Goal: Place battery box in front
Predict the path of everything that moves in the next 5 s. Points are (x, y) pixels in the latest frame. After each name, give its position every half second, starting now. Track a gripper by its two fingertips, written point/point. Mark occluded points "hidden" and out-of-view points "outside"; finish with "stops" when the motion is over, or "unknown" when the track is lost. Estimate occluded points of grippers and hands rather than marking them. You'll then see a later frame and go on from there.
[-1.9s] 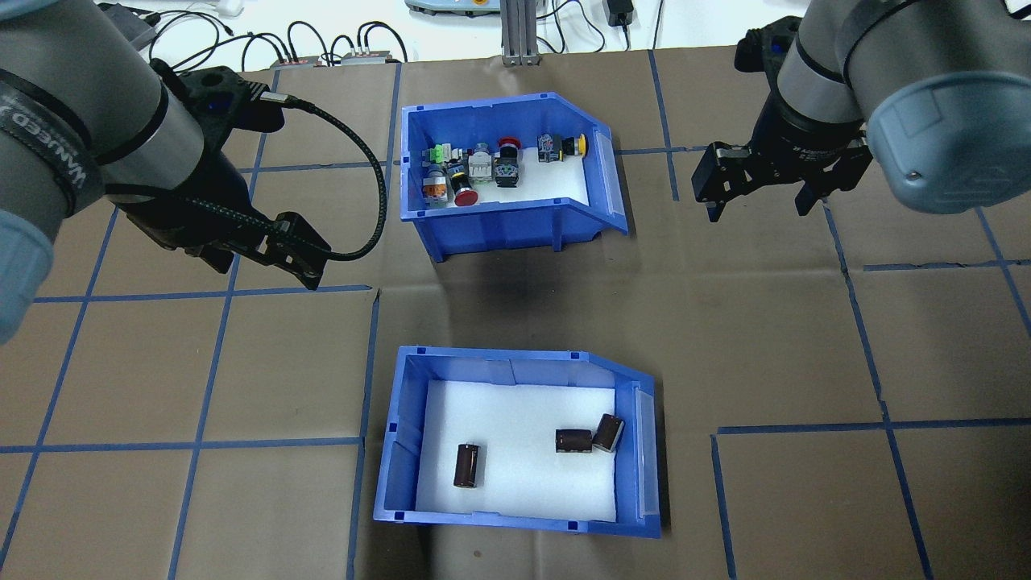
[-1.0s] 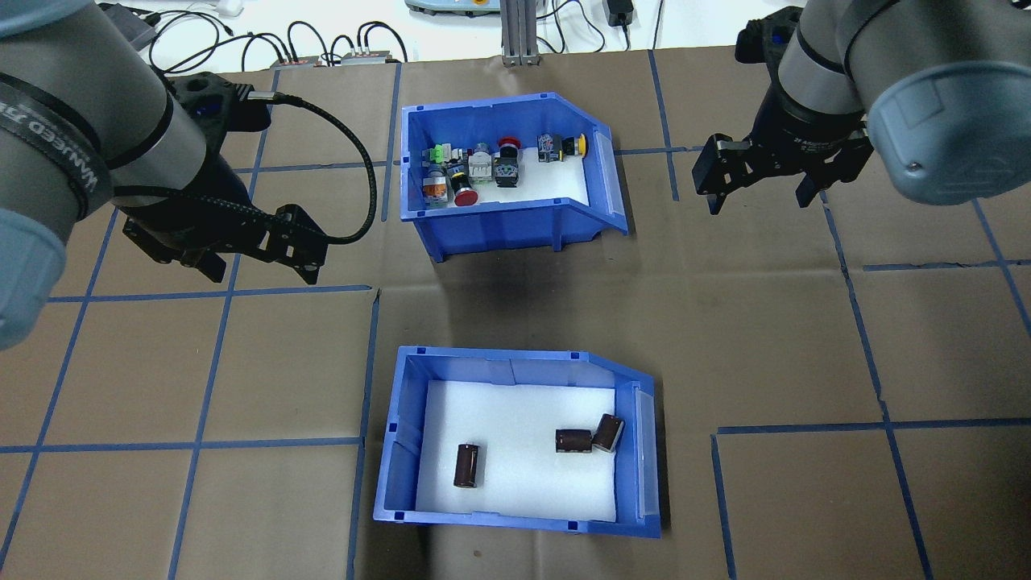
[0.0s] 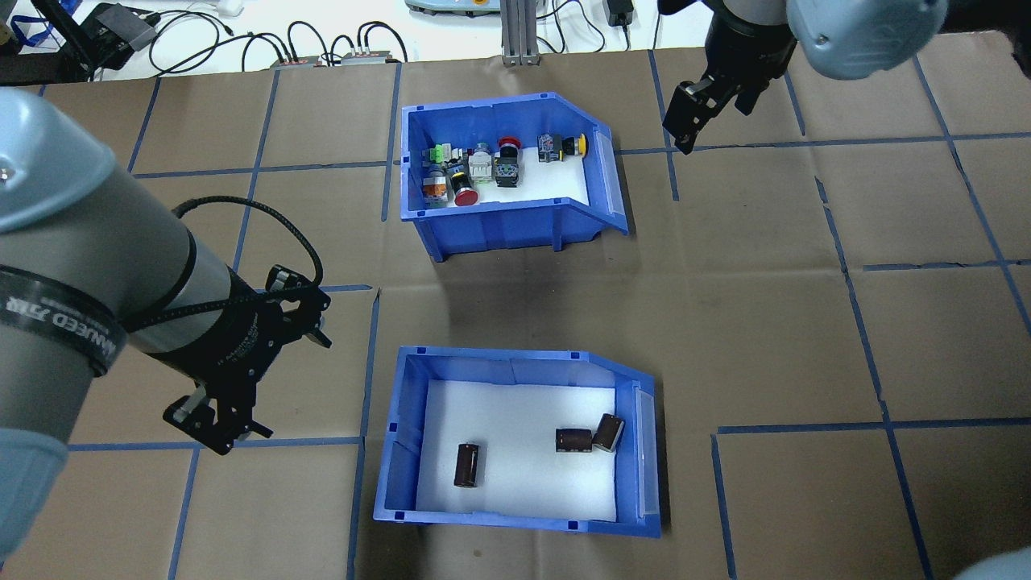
blue bin with black batteries: (519, 440) (519, 440) (519, 440) (519, 440) (519, 440) (519, 440) (517, 441) (510, 422) (453, 354) (413, 276) (436, 194)
blue bin with colourful push buttons: (509, 176) (509, 176) (509, 176) (509, 176) (509, 176) (509, 176) (509, 174) (546, 134) (629, 104) (724, 90) (807, 107)
robot's left gripper: (266, 429)/(321, 349) (347, 523)/(383, 435) (432, 557)/(456, 470) (457, 573)/(474, 488) (470, 558)/(484, 482) (494, 532)/(497, 507) (498, 524)/(498, 523) (491, 510)/(491, 510) (429, 438)/(429, 438) (382, 352)/(382, 352) (410, 258)/(410, 258)
robot's right gripper: (682, 148)/(737, 112) (610, 132)/(639, 82) (534, 135)/(547, 83) (490, 178)/(495, 127) (483, 234)/(486, 187) (489, 239)/(489, 230) (491, 216)/(491, 213) (513, 168)/(513, 164) (603, 135)/(603, 131) (707, 115)/(706, 112) (807, 138)/(806, 134)

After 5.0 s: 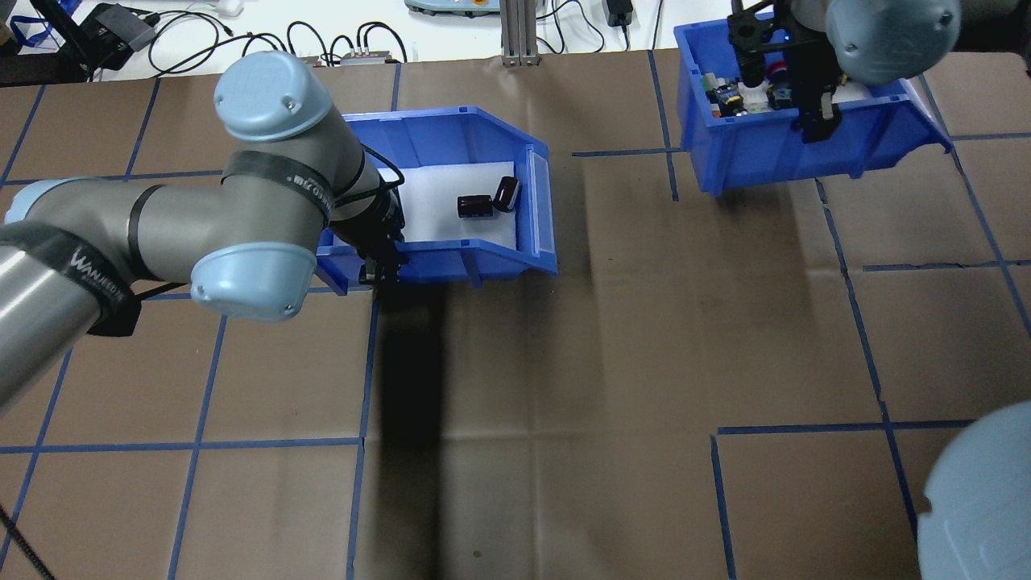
blue bin with black batteries: (430, 197) (492, 169) (524, 178) stops
blue bin with colourful push buttons: (804, 101) (840, 164) (832, 217) (830, 245) (823, 276) (798, 309) (741, 336) (684, 360) (628, 368) (602, 367) (598, 367)
robot's left gripper: (405, 263)/(405, 263) (468, 227)/(468, 226) (506, 234)/(510, 201) (490, 218)/(498, 178) (451, 186)/(468, 133) (351, 167)/(408, 122) (230, 172)/(320, 151) (201, 205)/(289, 218) (200, 248)/(287, 265) (201, 265)/(288, 283) (198, 260)/(286, 278)
robot's right gripper: (800, 133)/(799, 130) (846, 203)/(845, 200) (846, 271)/(845, 267) (855, 301)/(854, 296) (843, 338)/(842, 333) (817, 377)/(815, 371) (745, 408)/(744, 402) (671, 438)/(671, 432) (611, 445)/(611, 439) (584, 459)/(580, 412) (574, 463)/(570, 388)

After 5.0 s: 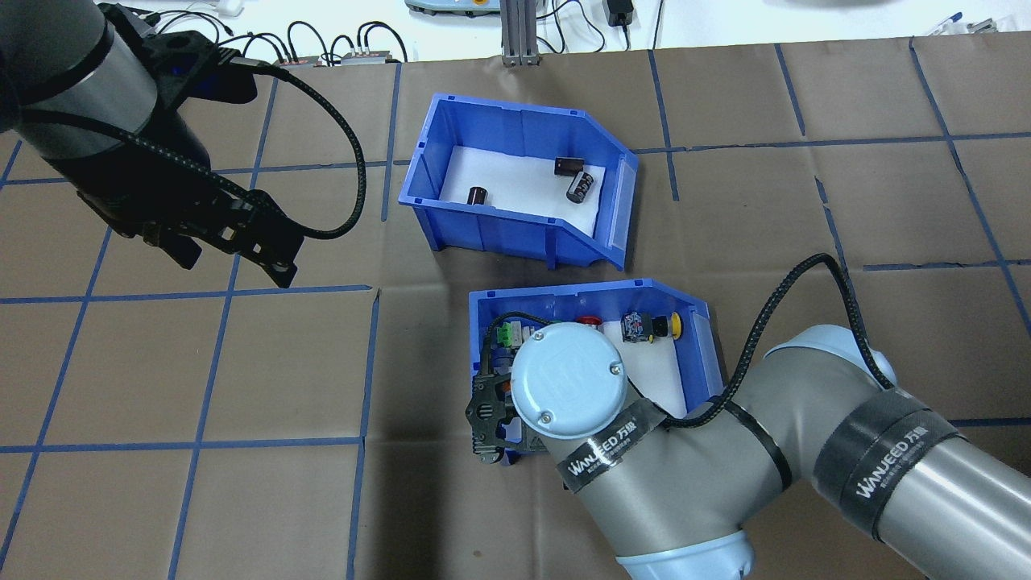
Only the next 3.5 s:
robot's right gripper: (575, 466)/(571, 391) (576, 426)/(575, 346) (644, 330)/(670, 258) (703, 227)/(773, 187) (712, 159)/(794, 148) (722, 169)/(806, 166) stops

